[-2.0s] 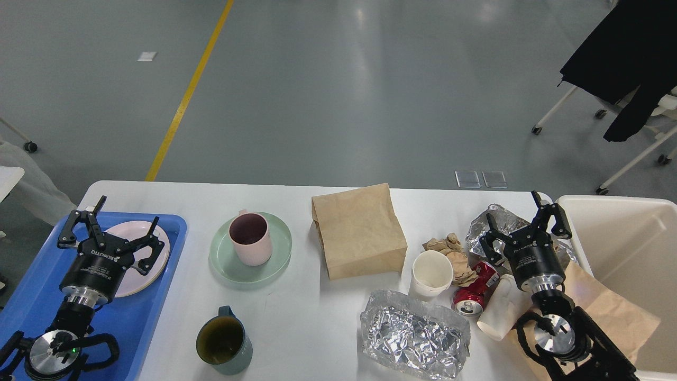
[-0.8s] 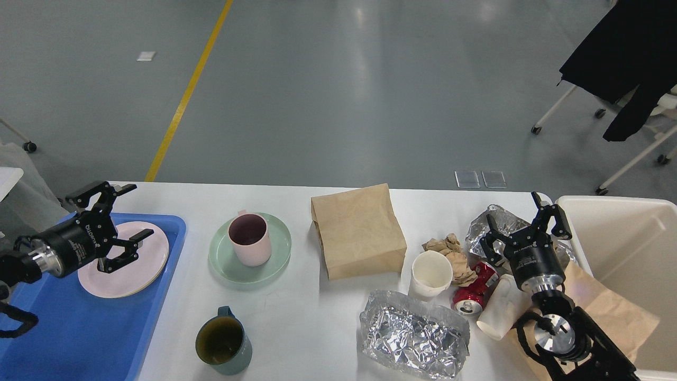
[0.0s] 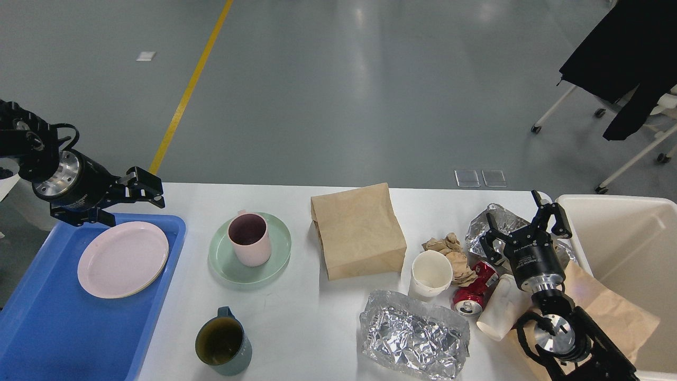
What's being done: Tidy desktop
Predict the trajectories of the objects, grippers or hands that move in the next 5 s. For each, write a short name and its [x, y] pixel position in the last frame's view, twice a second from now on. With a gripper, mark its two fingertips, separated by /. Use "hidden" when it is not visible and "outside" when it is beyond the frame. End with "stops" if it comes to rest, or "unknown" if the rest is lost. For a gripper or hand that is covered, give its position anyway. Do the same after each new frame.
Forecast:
dark teal mug: [224, 343] [224, 343] [224, 343] [224, 343] [224, 343] [224, 343] [223, 341] [213, 328] [189, 296] [107, 266] [35, 309]
robot's left gripper: [159, 203]/[114, 221] [205, 265]/[148, 261] [226, 289]/[170, 286] [207, 332]/[156, 334] [210, 343]/[163, 346] [220, 334]/[198, 337] [210, 344]/[210, 344] [202, 342]/[202, 342] [159, 284]/[159, 284] [92, 262]/[92, 263] [16, 317]/[15, 317]

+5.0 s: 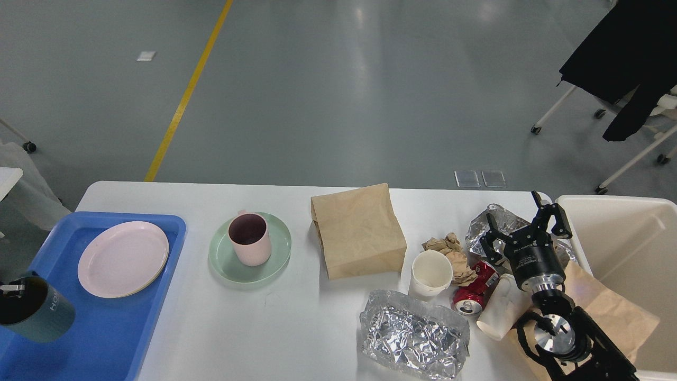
dark teal mug: [35, 309] [30, 317] [24, 321] [30, 326] [23, 338] [32, 338] stops
robot's left gripper: [16, 317]/[15, 317] [10, 328]/[7, 329] [22, 324]/outside [23, 337]/outside [7, 346]/outside [17, 334]/outside [1, 287]/outside [132, 199]/[71, 207] [220, 217]/[160, 224] [216, 226]/[159, 235] [227, 198]/[190, 223]

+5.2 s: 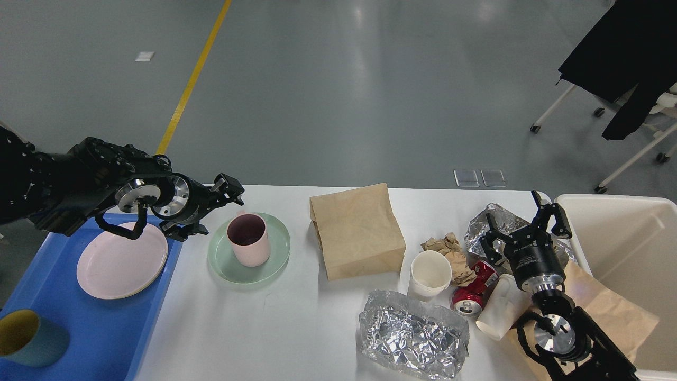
pink mug: [250, 239] [250, 239] [250, 239] [250, 239] [249, 240] [246, 241] [211, 228] [174, 228] [141, 271] [107, 304] [83, 333]
robot's left gripper: [237, 203]/[204, 229] [239, 232]/[207, 257] [247, 233]/[222, 252] [244, 240]/[228, 252] [241, 252]/[237, 255] [233, 257]/[233, 257] [190, 243]/[190, 243] [149, 245]/[149, 245] [97, 311]/[97, 311] [48, 338]/[48, 338] [61, 342]/[53, 346]

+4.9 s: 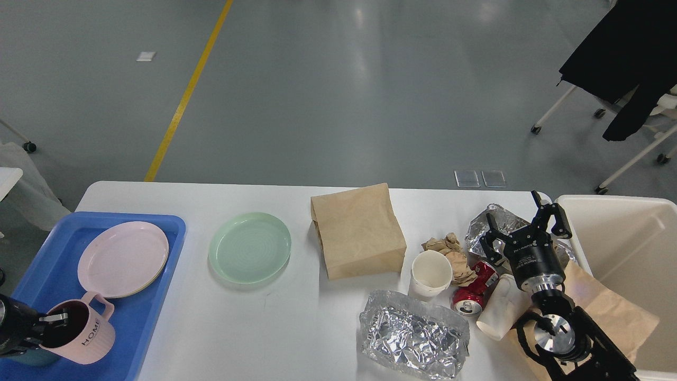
robot's left gripper: [59, 341]/[55, 343] [79, 333]/[34, 352] [57, 305]/outside [150, 202]/[88, 201] [232, 204]/[170, 205] [212, 236]/[162, 247] [220, 259]/[185, 280] [229, 251]/[205, 273] [219, 253]/[202, 282] [236, 262]/[226, 281] [229, 274]/[225, 281]

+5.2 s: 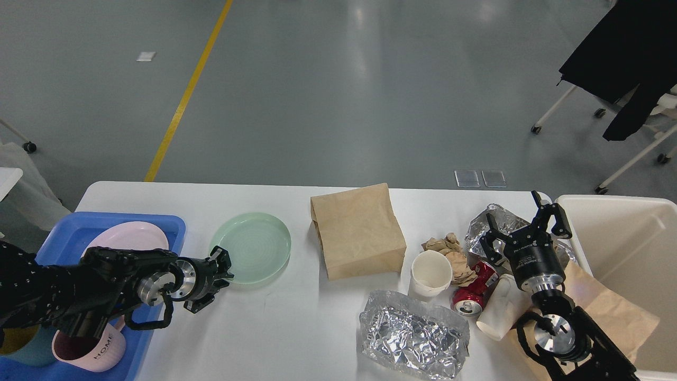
light green plate: [250, 250] [252, 249] [249, 244] [204, 226] [135, 205] [107, 225] [116, 251] [123, 258] stops
robot's left gripper: [227, 280]/[225, 283] [233, 279]/[233, 279] [218, 275]/[218, 275] [173, 244]/[173, 244] [80, 240]/[80, 240] [69, 273]/[69, 273] [85, 271]/[70, 289] [80, 239]/[51, 276] [119, 136]/[142, 175] [113, 145]/[159, 166] [120, 164]/[167, 181]

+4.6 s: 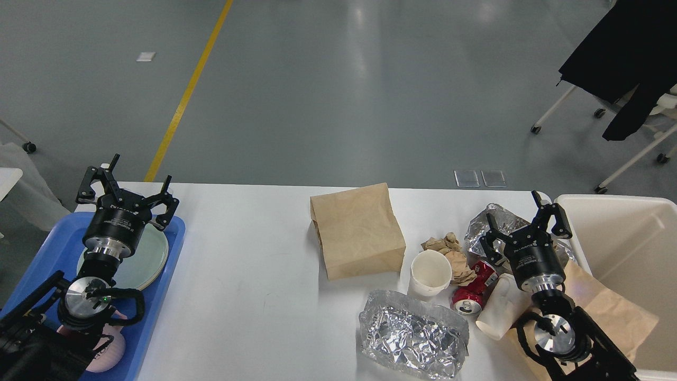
robot's left gripper: [124, 156]/[169, 176] [120, 157]/[168, 174] [96, 149]/[147, 163] [130, 177]/[176, 193] stops
robot's right gripper: [531, 188]/[490, 209] [531, 188]/[491, 209] [531, 188]/[490, 209] [531, 188]/[490, 209] [531, 188]/[490, 209] [531, 188]/[490, 209] [523, 186]/[484, 208] [515, 168]/[480, 196] [522, 173]/[486, 200] [508, 173]/[475, 202] [514, 161]/[481, 191]

